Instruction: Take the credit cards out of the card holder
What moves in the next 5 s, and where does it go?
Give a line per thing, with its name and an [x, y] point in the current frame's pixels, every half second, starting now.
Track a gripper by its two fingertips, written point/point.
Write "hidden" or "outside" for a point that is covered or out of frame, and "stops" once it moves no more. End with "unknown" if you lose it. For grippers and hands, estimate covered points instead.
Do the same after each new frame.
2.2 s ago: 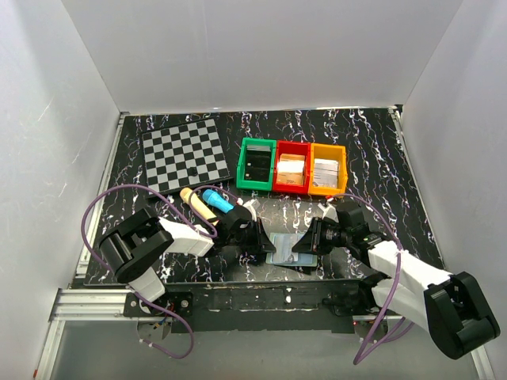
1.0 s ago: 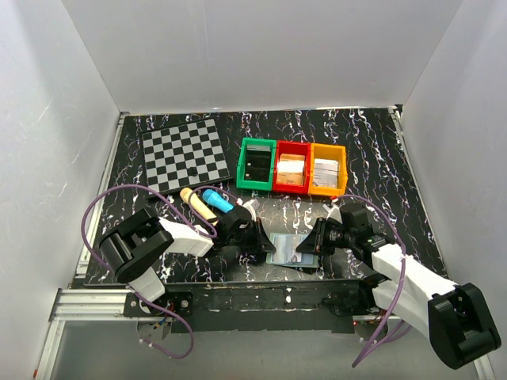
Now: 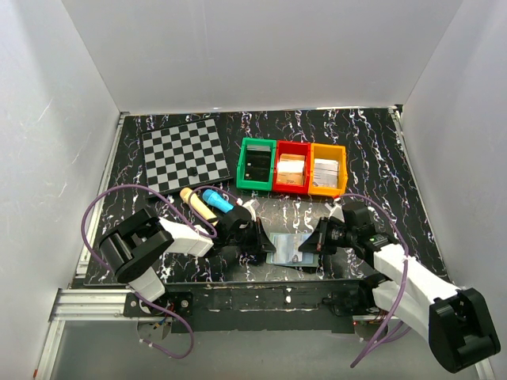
silver credit card: [295, 249] [298, 247] [306, 244] [310, 222] [294, 245] [287, 259] [284, 264] [284, 264] [281, 242] stops
robot's left gripper: [274, 249]/[275, 249] [273, 250]/[274, 249] [269, 250]/[273, 249] [257, 213]/[272, 214] [258, 218]/[263, 236] [270, 241]/[267, 255] [274, 254]/[272, 261] [276, 256]/[275, 258] [272, 239]/[272, 240] stops
robot's right gripper: [299, 247]/[299, 247] [303, 247]/[303, 247] [310, 243]/[310, 243] [314, 223]/[314, 223] [297, 257]/[297, 257] [291, 264]/[291, 264] [286, 260]/[286, 260] [286, 257]/[288, 251] [288, 240]/[293, 229] [284, 234]/[287, 229] [284, 235]/[286, 230]

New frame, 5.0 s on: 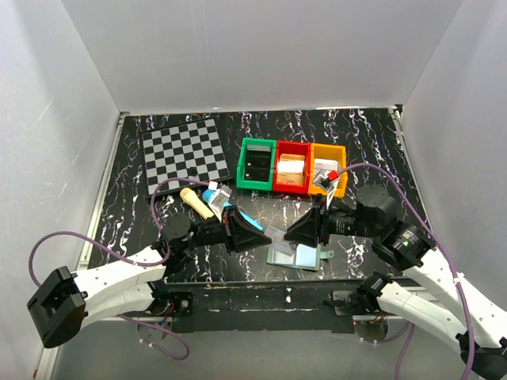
silver credit card: [280, 241] [282, 241] [309, 192] [310, 197] [302, 215] [298, 240] [296, 245] [293, 243] [295, 249] stops
robot's left gripper: [272, 238]/[272, 239] [272, 237]/[272, 241] [245, 218]/[250, 228] [249, 222]/[256, 230] [246, 215]/[255, 234] [268, 224]/[272, 246] [281, 233]/[281, 247] [283, 244]/[283, 245] [283, 249]/[283, 251] stops
robot's right gripper: [284, 235]/[286, 230] [285, 233]/[285, 233] [314, 187]/[314, 187] [313, 191]/[313, 191] [304, 205]/[304, 205] [302, 237]/[302, 237] [298, 239]/[298, 239] [297, 242]/[296, 235] [296, 240]/[295, 233] [291, 244]/[291, 238] [291, 242]/[291, 242]

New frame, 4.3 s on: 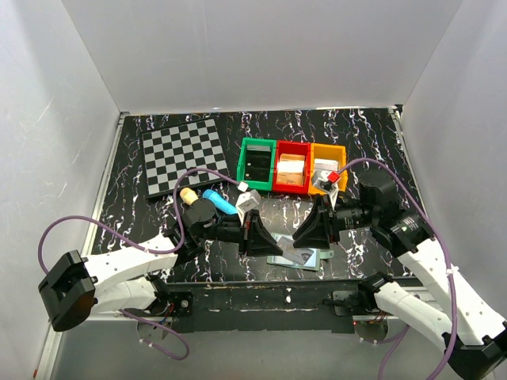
silver credit card: [295, 251] [295, 251] [298, 243] [310, 205] [330, 178] [329, 176] stops
robot's left gripper: [284, 251]/[283, 252] [284, 253]/[284, 254] [281, 239]/[283, 251] [252, 222]/[258, 232] [251, 230]/[256, 238] [254, 238]/[258, 245] [257, 240]/[262, 247] stops
robot's right gripper: [293, 243]/[292, 237] [291, 242]/[291, 240] [292, 242]/[292, 242] [303, 195]/[303, 195] [330, 167]/[330, 167] [326, 170]/[326, 170] [325, 168]/[325, 168] [321, 174]/[321, 174] [320, 175]/[320, 175] [322, 173]/[322, 173] [322, 170]/[327, 163]

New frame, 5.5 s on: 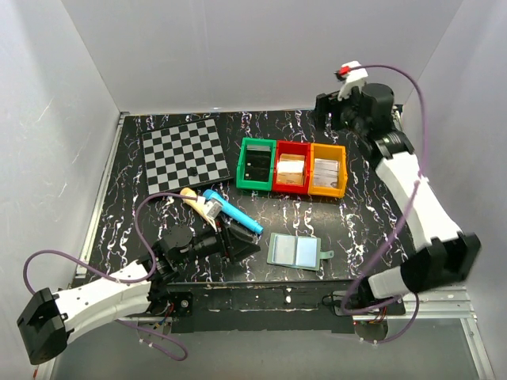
robot's left gripper: [252, 238]/[260, 246] [249, 237]/[261, 240] [258, 244]/[269, 245] [263, 246]/[274, 247] [269, 247]/[279, 248] [277, 246]/[287, 246] [272, 249]/[283, 249] [274, 250]/[285, 250] [279, 251]/[290, 252] [300, 252]/[310, 256] [295, 253]/[306, 257]
robot's right gripper: [314, 113]/[338, 105] [299, 198]/[323, 201] [325, 248]/[347, 255] [324, 254]/[333, 257] [325, 256]/[325, 256] [327, 259]/[327, 259] stops

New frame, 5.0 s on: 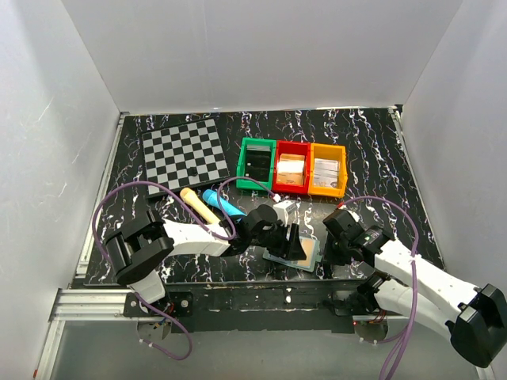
robot's left gripper: [295, 253]/[306, 257] [297, 252]/[309, 256] [298, 247]/[310, 252] [292, 245]/[305, 250] [283, 246]/[297, 249] [277, 243]/[291, 246] [292, 248]/[304, 251] [267, 234]/[282, 234] [279, 243]/[292, 243] [282, 247]/[295, 248] [281, 246]/[294, 248]
robot's right gripper: [324, 260]/[324, 260] [316, 255]/[316, 255] [315, 248]/[315, 248] [308, 247]/[308, 247] [305, 246]/[305, 246] [310, 248]/[310, 248] [320, 252]/[320, 252] [336, 259]/[336, 259] [334, 258]/[334, 258] stops

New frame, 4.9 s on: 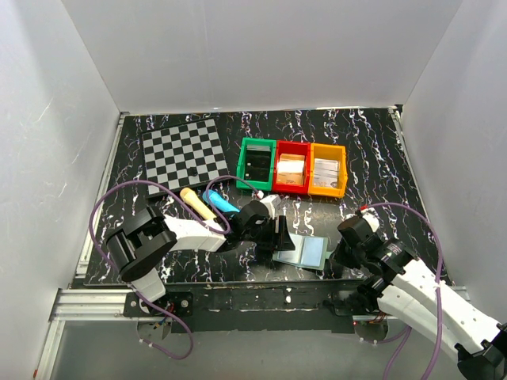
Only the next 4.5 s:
robot's left gripper: [281, 246]/[294, 248] [282, 247]/[295, 249] [289, 248]/[301, 250] [299, 253]/[310, 257] [300, 250]/[312, 254] [284, 245]/[297, 248] [285, 245]/[298, 248] [286, 248]/[299, 251] [290, 250]/[302, 253] [297, 251]/[309, 255]

